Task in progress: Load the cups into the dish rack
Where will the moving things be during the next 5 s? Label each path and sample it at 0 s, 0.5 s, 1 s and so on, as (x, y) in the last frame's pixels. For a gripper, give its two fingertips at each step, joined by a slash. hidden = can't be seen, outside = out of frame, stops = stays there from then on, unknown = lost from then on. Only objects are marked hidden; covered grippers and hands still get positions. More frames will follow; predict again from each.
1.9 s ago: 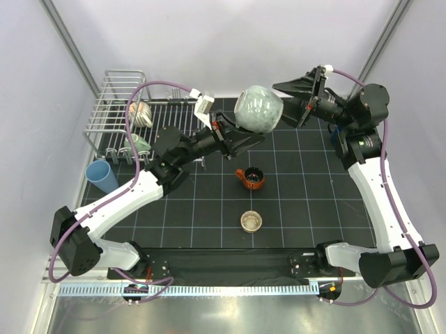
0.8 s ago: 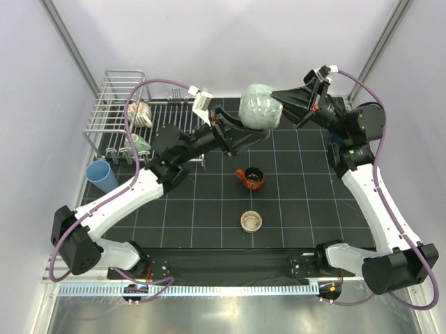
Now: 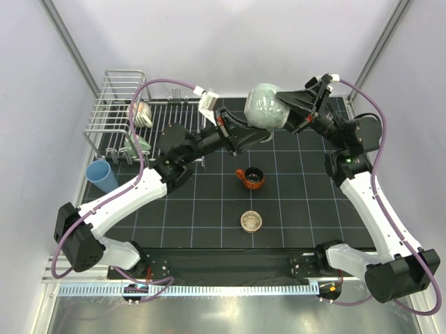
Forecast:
grey-green glazed mug: (268, 108) (256, 109) (230, 106) (201, 107) (186, 110) hidden hidden hidden hidden hidden hidden
robot's left gripper: (267, 129)/(268, 131) (253, 129)/(255, 131) (231, 127)/(233, 129) (198, 125)/(202, 126) (182, 129)/(186, 129) (174, 129)/(177, 128) (172, 119)/(175, 118) (164, 119)/(167, 118) (164, 121)/(167, 120) (164, 123)/(168, 121) (159, 119)/(171, 115)
robot's right gripper: (275, 95)/(267, 103) (269, 103)/(260, 116) (270, 109)/(263, 125) (268, 145)/(270, 158) (272, 165)/(275, 177) (275, 151)/(278, 163) (280, 146)/(283, 160) (282, 143)/(285, 157) stops

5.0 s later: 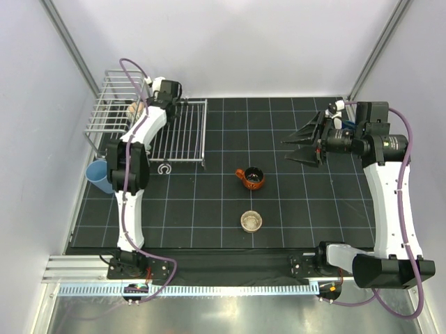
dark blue mug: (344, 135) (344, 135) (344, 135) (344, 135) (344, 135) (344, 135) (342, 134) (322, 127) (290, 126) (281, 138) (280, 148)
robot's left gripper: (160, 119)/(172, 115) (198, 123)/(213, 119) (201, 149)/(215, 150) (188, 148)/(204, 151) (188, 146)/(204, 147) (189, 140)/(204, 140) (188, 136)/(202, 135) (193, 146)/(205, 144) (201, 145)/(208, 138) (265, 171)/(267, 159) (280, 167)/(280, 156)
robot's right gripper: (283, 142)/(286, 155) (287, 137)/(293, 149) (307, 127)/(318, 139) (340, 109)/(349, 123) (343, 113)/(350, 127) (339, 120)/(345, 133) (341, 127)/(341, 127) (316, 114)/(316, 114) (283, 112)/(283, 112) (283, 141)/(284, 140) (279, 151)/(279, 150)

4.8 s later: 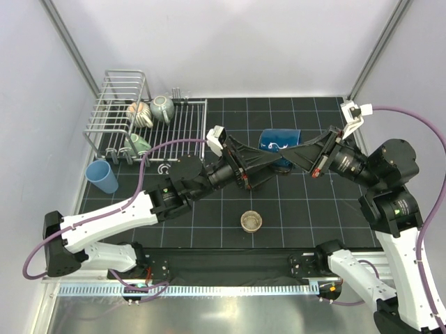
dark blue mug: (279, 148) (281, 147) (282, 147) (279, 148) (279, 150) (281, 150) (277, 147) (263, 142) (227, 120) (189, 111) (187, 111)
robot's left gripper: (279, 168)/(280, 155) (279, 160)/(279, 159) (280, 164)/(280, 163) (278, 165)/(278, 164) (281, 172)/(284, 167) (287, 171)/(289, 167) (291, 170)/(291, 169) (271, 168)/(273, 167) (223, 138)/(225, 138) (185, 131)/(188, 131) (182, 122)/(184, 122)
robot's right gripper: (279, 150)/(280, 149) (279, 149)/(279, 148) (282, 151)/(284, 149) (276, 146)/(276, 146) (275, 151)/(275, 151) (279, 151)/(279, 150) (278, 150)/(279, 150) (279, 156)/(282, 154) (286, 172)/(295, 174) (298, 180)/(310, 182) (301, 181)/(315, 183)

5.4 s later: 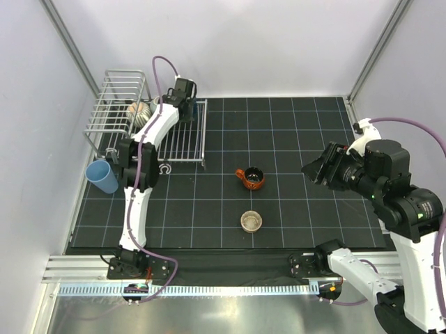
orange mug: (252, 178) (252, 178) (252, 178) (252, 178) (252, 178) (252, 178) (253, 178) (255, 178) (258, 162) (264, 146) (271, 155)
robot's left gripper: (184, 120)/(186, 120) (186, 122)/(188, 122) (181, 120)/(192, 120) (175, 99)/(191, 96) (176, 154)/(193, 148) (169, 164)/(187, 155) (175, 181)/(196, 169) (173, 185)/(194, 170) (185, 183)/(201, 167) (224, 186)/(236, 167) (259, 196)/(267, 174)
robot's right gripper: (303, 168)/(319, 171) (301, 163)/(317, 167) (303, 161)/(320, 164) (298, 165)/(317, 168) (271, 165)/(288, 171) (262, 172)/(278, 179) (257, 176)/(268, 182) (261, 184)/(265, 186) (268, 173)/(268, 173) (272, 144)/(272, 144) (277, 151)/(278, 150)

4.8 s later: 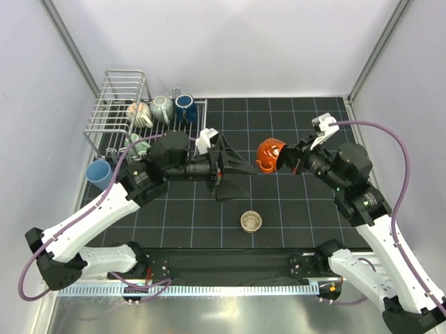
orange mug: (270, 154) (274, 158) (276, 161) (275, 161) (261, 161) (224, 144) (182, 138) (186, 137) (186, 134) stops
robot's left gripper: (249, 193)/(258, 172) (274, 192)/(281, 175) (278, 184)/(281, 175) (280, 178)/(281, 176) (269, 179)/(269, 178) (233, 163)/(234, 162) (182, 156)/(184, 155) (185, 147)/(186, 147) (187, 144)/(188, 144) (190, 142)/(192, 142) (184, 146)/(194, 145)
robot's right gripper: (277, 148)/(278, 148) (278, 150)/(278, 150) (278, 154)/(279, 154) (279, 155)/(279, 154) (277, 159)/(288, 154) (291, 158)/(307, 158) (299, 172)/(316, 172) (307, 171)/(325, 171) (315, 168)/(334, 169) (311, 170)/(330, 171) (308, 173)/(327, 174)

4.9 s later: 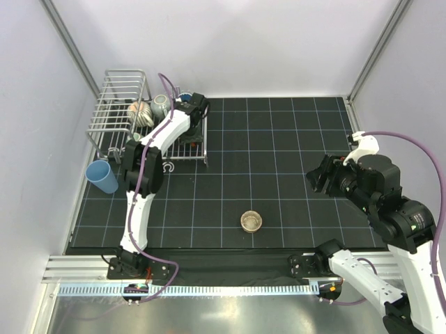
speckled beige cup: (251, 221) (251, 221) (251, 221) (251, 221) (250, 220) (247, 192) (252, 170) (264, 169) (275, 168) (278, 164) (281, 164)
robot's left gripper: (184, 146)/(194, 145) (180, 134)/(194, 129) (173, 163)/(187, 154) (178, 180)/(190, 167) (185, 178)/(195, 164) (201, 162)/(209, 145) (240, 161)/(246, 146) (265, 168)/(270, 153) (270, 170)/(275, 154) (279, 175)/(284, 159) (280, 173)/(285, 157)
robot's right gripper: (308, 173)/(327, 174) (295, 180)/(313, 181) (269, 204)/(285, 205) (260, 223)/(270, 222) (259, 225)/(259, 225) (249, 187)/(249, 187) (266, 160)/(266, 160) (271, 162)/(271, 162) (280, 158)/(280, 158) (283, 155)/(283, 154) (286, 155)/(286, 155)

